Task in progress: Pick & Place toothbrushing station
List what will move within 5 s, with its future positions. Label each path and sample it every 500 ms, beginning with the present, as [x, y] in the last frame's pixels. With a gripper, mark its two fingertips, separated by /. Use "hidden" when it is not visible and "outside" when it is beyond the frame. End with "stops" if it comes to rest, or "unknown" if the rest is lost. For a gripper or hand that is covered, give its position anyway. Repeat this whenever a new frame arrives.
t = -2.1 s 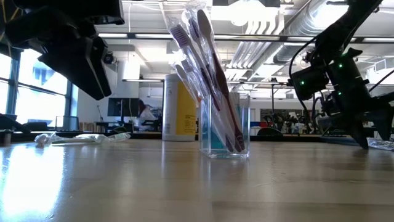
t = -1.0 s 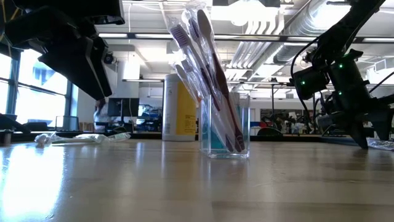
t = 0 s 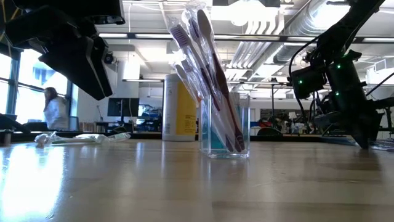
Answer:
wrapped purple toothbrush: [385, 145] [380, 144] [360, 128] [335, 103] [303, 66] [273, 32] [246, 13] [225, 35] [216, 69] [213, 85] [211, 92]
robot's left gripper: [110, 95]/[103, 99] [112, 94]/[105, 98] [113, 94]/[106, 97] [111, 101]/[103, 106] [114, 100]/[105, 104] [106, 114]/[96, 117] [114, 110]/[105, 113] stops
robot's right gripper: [370, 152]/[375, 150] [369, 150]/[370, 150] [332, 130]/[332, 130] [297, 96]/[297, 96] [265, 21]/[265, 21] [257, 22]/[257, 22] outside [222, 7]/[222, 7] [214, 46]/[214, 46] [212, 58]/[212, 58] [215, 66]/[215, 66]

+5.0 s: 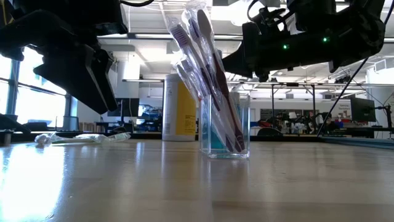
wrapped purple toothbrush: [211, 92] [209, 97] [208, 99] stops
robot's left gripper: [115, 110]/[105, 113] [115, 110]/[105, 113] [115, 109]/[106, 112] [115, 110]/[105, 113] [106, 80]/[97, 81] [111, 85]/[95, 88] [117, 95]/[107, 96] [114, 112]/[101, 114] [112, 125]/[97, 129] [107, 135]/[92, 140] [107, 135]/[95, 140]
robot's right gripper: [215, 66]/[215, 66] [215, 74]/[215, 75] [214, 76]/[217, 79] [218, 60]/[224, 64] [232, 43]/[239, 44] [233, 40]/[240, 43] [237, 37]/[244, 40] stops

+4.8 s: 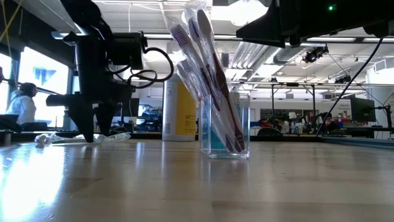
wrapped green toothbrush: [86, 138] [86, 138] [85, 138] [84, 138] [86, 131] [88, 97] [69, 49] [41, 3] [49, 1] [82, 3] [113, 4]
wrapped white toothbrush: [44, 139] [44, 139] [35, 140] [18, 141] stops
robot's left gripper: [106, 136]/[93, 140] [104, 140]/[92, 144] [100, 146]/[88, 150] [93, 149]/[92, 149] [102, 136]/[102, 136] [118, 100]/[118, 100] [110, 31]/[110, 31] outside outside outside outside
robot's right gripper: [236, 34]/[243, 38] [236, 35]/[243, 39] [237, 36]/[243, 40] [237, 38]/[243, 42] [237, 39]/[243, 43] [237, 41]/[243, 45] [237, 42]/[243, 46] outside outside outside outside

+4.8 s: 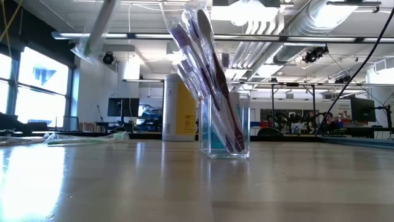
wrapped green toothbrush: [108, 4] [121, 5] [134, 7] [137, 5] [135, 5] [133, 5] [151, 4] [218, 7] [248, 13] [241, 40] [234, 68]
robot's left gripper: outside outside outside outside outside outside outside outside outside outside [121, 6]/outside
robot's right gripper: outside outside outside outside outside outside outside outside outside [235, 2]/[235, 3] [223, 41]/[223, 42]

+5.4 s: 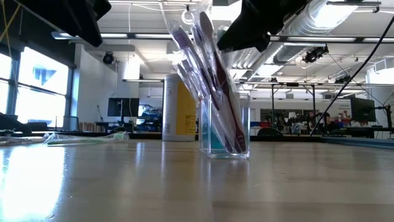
wrapped green toothbrush: [86, 139] [86, 139] [86, 139] [86, 139] [86, 139] [86, 139] [86, 139] [86, 139] [86, 139] [87, 133] [94, 101]
robot's left gripper: [98, 45]/[78, 36] [97, 56]/[80, 51] [93, 50]/[77, 49] [92, 49]/[76, 46] [74, 59]/[68, 62] [99, 91]/[98, 89] [88, 121]/[94, 120] [96, 126]/[102, 126] [93, 143]/[99, 144] [89, 148]/[90, 149] [102, 118]/[103, 118]
robot's right gripper: [220, 50]/[220, 53] [219, 38]/[220, 49] outside outside outside outside outside outside outside outside outside

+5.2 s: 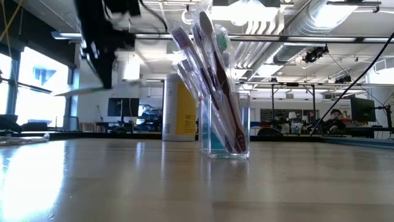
wrapped green toothbrush: [97, 89] [95, 12] hidden hidden hidden [126, 3] [135, 2] [181, 2] [252, 9] [236, 48] [226, 80]
robot's left gripper: [110, 88]/[110, 88] outside outside outside outside outside outside outside outside outside [106, 16]/[101, 13]
robot's right gripper: outside outside outside outside outside outside outside outside outside [225, 18]/[225, 19] [220, 49]/[220, 49]

